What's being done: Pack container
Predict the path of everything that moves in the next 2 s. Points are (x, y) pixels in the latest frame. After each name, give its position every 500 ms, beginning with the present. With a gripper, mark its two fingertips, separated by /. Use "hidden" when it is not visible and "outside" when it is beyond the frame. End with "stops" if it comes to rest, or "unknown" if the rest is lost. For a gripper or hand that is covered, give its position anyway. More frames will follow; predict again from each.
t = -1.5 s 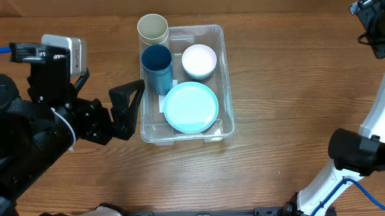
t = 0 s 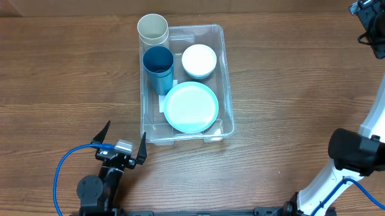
robot's right gripper: (359, 13)/(378, 44) (347, 10)/(367, 41) (310, 2)/(343, 22) (271, 115)/(307, 103) (278, 119)/(311, 118)

